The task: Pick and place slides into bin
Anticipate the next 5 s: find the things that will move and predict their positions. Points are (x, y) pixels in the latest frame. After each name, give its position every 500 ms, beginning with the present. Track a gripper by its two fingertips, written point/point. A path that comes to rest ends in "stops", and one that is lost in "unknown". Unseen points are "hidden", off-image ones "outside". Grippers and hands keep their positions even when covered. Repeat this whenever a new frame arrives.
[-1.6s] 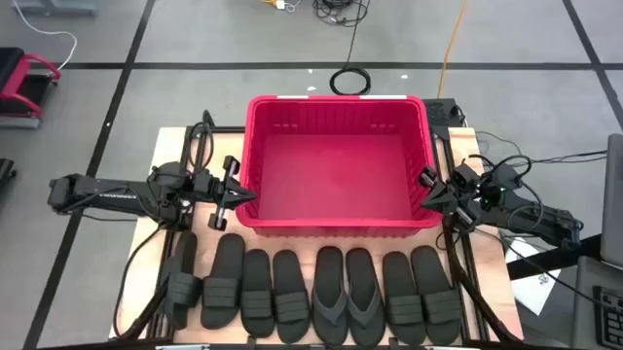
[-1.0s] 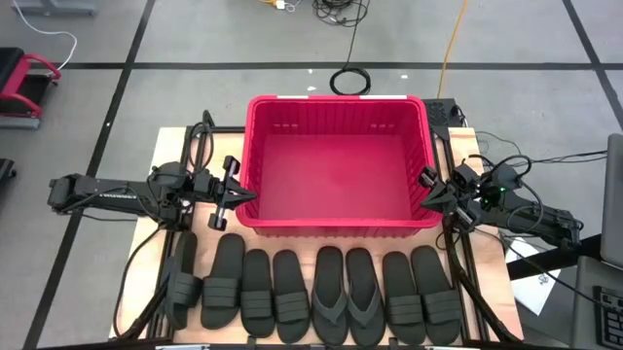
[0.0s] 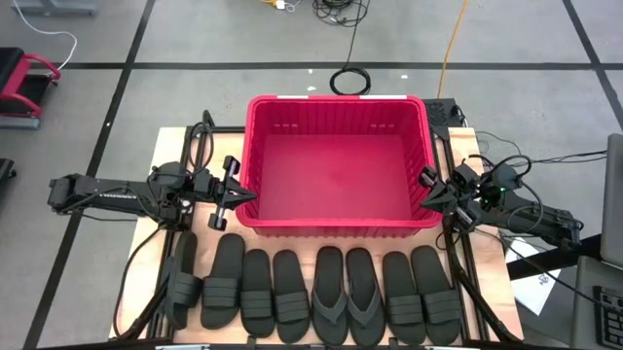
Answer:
robot's right gripper: (422, 203)/(422, 203) (422, 203)/(422, 203) (422, 203)/(422, 203) (422, 203)/(422, 203) (421, 192)/(421, 192) (439, 199)/(436, 197) (465, 237)/(459, 233) (469, 262)/(456, 253) (472, 279)/(460, 271) (450, 293)/(436, 284) (444, 308)/(434, 299)

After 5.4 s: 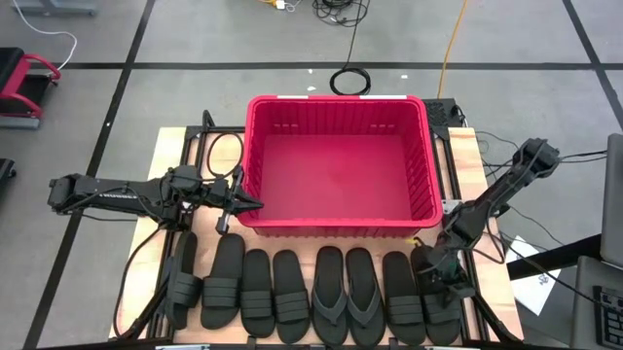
black slide sandal: (436, 296) (437, 295) (439, 294) (440, 314) (427, 297) (408, 256) (404, 169) (397, 138) (390, 138) (390, 155) (390, 166)
robot's right gripper: (444, 311)/(436, 304) (439, 313)/(438, 313) (448, 316)/(448, 316) (452, 324)/(452, 324) (443, 330)/(442, 330) (426, 283)/(426, 283) (409, 184)/(409, 184) (392, 153)/(392, 153) (389, 158)/(389, 158) (391, 176)/(391, 176) (387, 177)/(387, 177)

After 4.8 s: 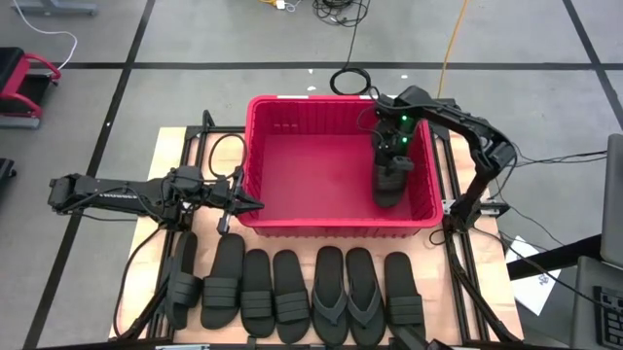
black slide sandal: (389, 165) (390, 168) (395, 179) (395, 185) (395, 184) (395, 180) stops
robot's left gripper: (264, 207)/(264, 209) (264, 207)/(264, 208) (264, 207)/(264, 208) (264, 207)/(264, 208) (264, 207)/(264, 208) (264, 207)/(264, 208) (264, 206)/(264, 207) (264, 206)/(264, 208) (264, 204)/(264, 206) (240, 186)/(239, 187) (223, 172)/(223, 172)
robot's right gripper: (388, 177)/(388, 176) (387, 178)/(387, 178) (393, 186)/(393, 186) (391, 188)/(391, 188) (391, 185)/(391, 184) (392, 179)/(393, 173) (395, 168)/(396, 160) (390, 175)/(390, 175) (405, 165)/(405, 165) (406, 157)/(406, 157) (429, 171)/(429, 171)

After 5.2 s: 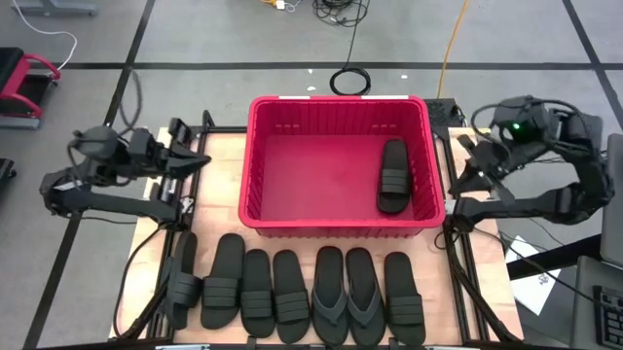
black slide sandal: (404, 298) (404, 298) (404, 298) (404, 298) (404, 298) (404, 298) (404, 298) (404, 298) (404, 299) (405, 304) (409, 283)
robot's left gripper: (211, 161)/(211, 161) (211, 151)/(211, 151) (213, 151)/(213, 151) (217, 145)/(217, 146) (207, 149)/(207, 151) (204, 149)/(204, 151) (205, 147)/(205, 149) (206, 148)/(206, 150) (206, 151)/(206, 152) stops
robot's right gripper: (448, 193)/(448, 193) (442, 235)/(442, 235) (419, 226)/(419, 226) (410, 251)/(410, 251) (400, 287)/(400, 287) (414, 297)/(414, 297) (430, 313)/(423, 304) (417, 310)/(407, 295) (413, 314)/(403, 300) (409, 319)/(408, 317) (422, 338)/(422, 338)

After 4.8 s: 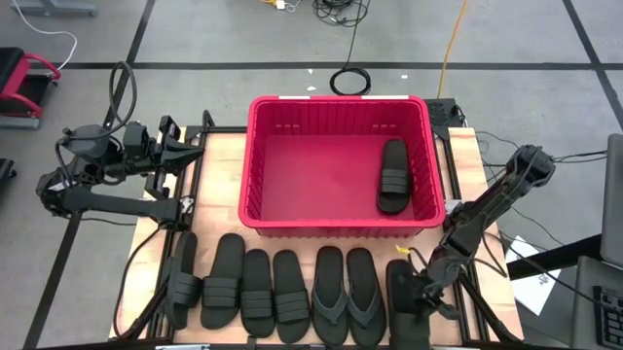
black slide sandal: (407, 310) (413, 241) (419, 173) (414, 135) (394, 144) (374, 154) (362, 161) (363, 166) (364, 170) (366, 175) (367, 180)
robot's left gripper: (206, 151)/(206, 153) (205, 155)/(205, 156) (205, 155)/(205, 157) (208, 153)/(207, 155) (215, 148)/(215, 150) (216, 152)/(216, 153) stops
robot's right gripper: (417, 327)/(417, 327) (418, 325)/(418, 324) (401, 198)/(401, 198) (416, 157)/(416, 157) (385, 162)/(385, 161) (367, 171)/(367, 171) (366, 174)/(366, 174) (362, 179)/(362, 179) (364, 179)/(364, 179) (365, 179)/(365, 179) (369, 188)/(369, 188)

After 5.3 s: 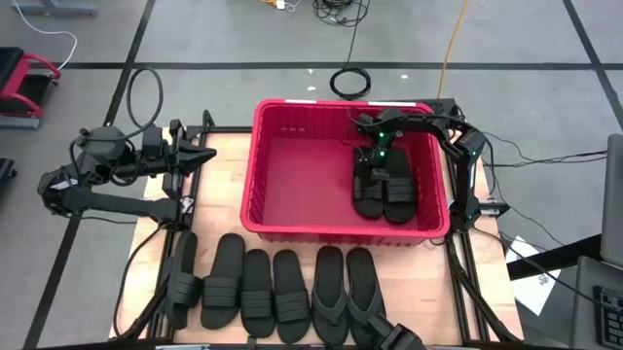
black slide sandal: (399, 186) (399, 185) (399, 182) (399, 180) (399, 180) (399, 180) (399, 180) (399, 180) (399, 179) (399, 175) (398, 172)
robot's right gripper: (370, 185)/(369, 182) (370, 186)/(368, 181) (366, 173)/(364, 166) (368, 176)/(368, 168) (369, 171)/(370, 163) (391, 170)/(390, 162) (397, 181)/(396, 171) (398, 184)/(398, 177) (396, 174)/(396, 174) (397, 166)/(397, 166) (394, 169)/(394, 168)

